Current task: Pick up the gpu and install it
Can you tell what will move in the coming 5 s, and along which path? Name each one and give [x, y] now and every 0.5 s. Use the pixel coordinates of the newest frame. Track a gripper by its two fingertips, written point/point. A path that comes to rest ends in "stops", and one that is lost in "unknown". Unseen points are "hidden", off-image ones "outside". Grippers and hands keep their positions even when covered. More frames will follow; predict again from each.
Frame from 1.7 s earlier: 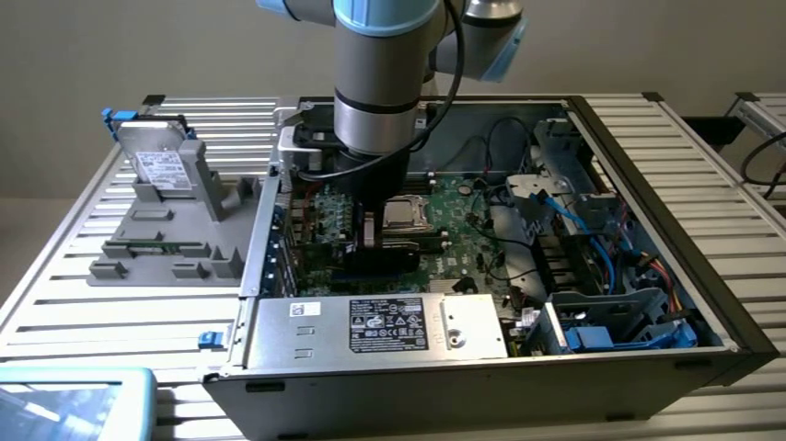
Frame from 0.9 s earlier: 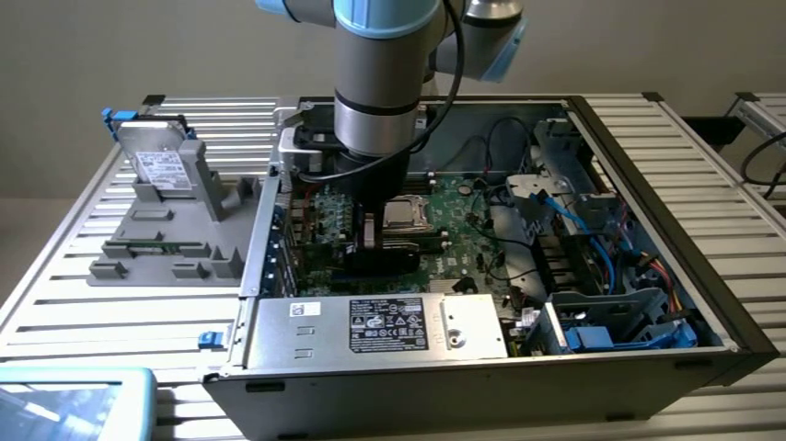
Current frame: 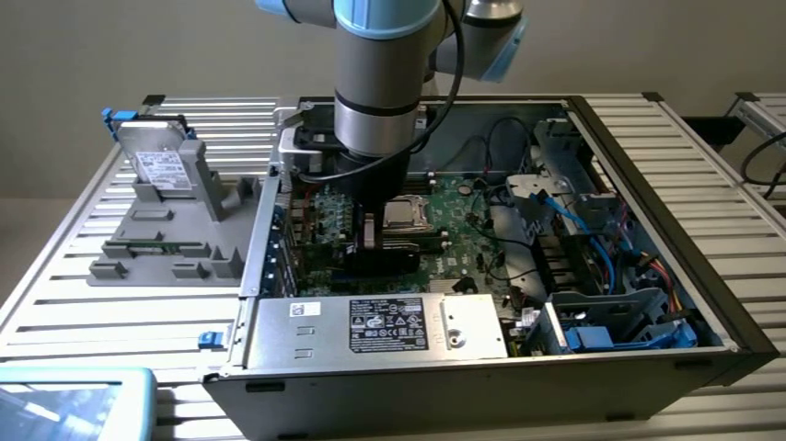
gripper: [361, 254]/[361, 265] [361, 254]/[361, 265] [361, 254]/[361, 265] [361, 251]/[362, 267] [365, 246]/[365, 265] [364, 236]/[364, 255] [361, 225]/[361, 245] stops

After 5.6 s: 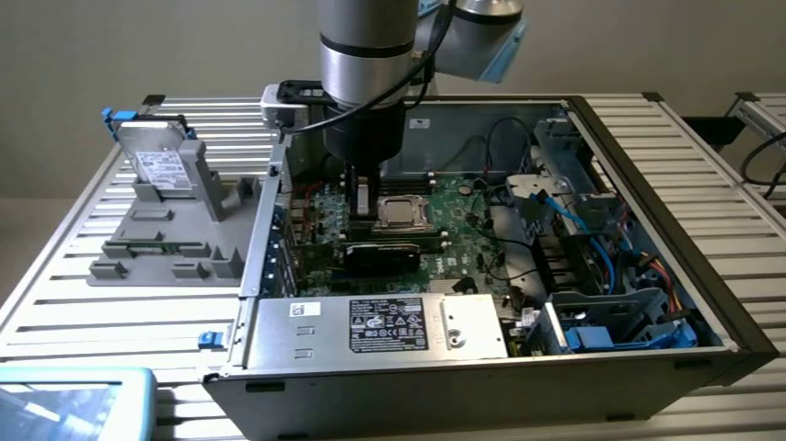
gripper: [359, 233]/[359, 234] [352, 234]/[352, 235] [346, 236]/[346, 237] [344, 238]/[344, 239] [345, 239]/[345, 240] [344, 239]/[344, 241] [344, 241]/[344, 242] [344, 241]/[344, 243] [346, 235]/[346, 236] [357, 235]/[357, 236] [363, 237]/[363, 238]

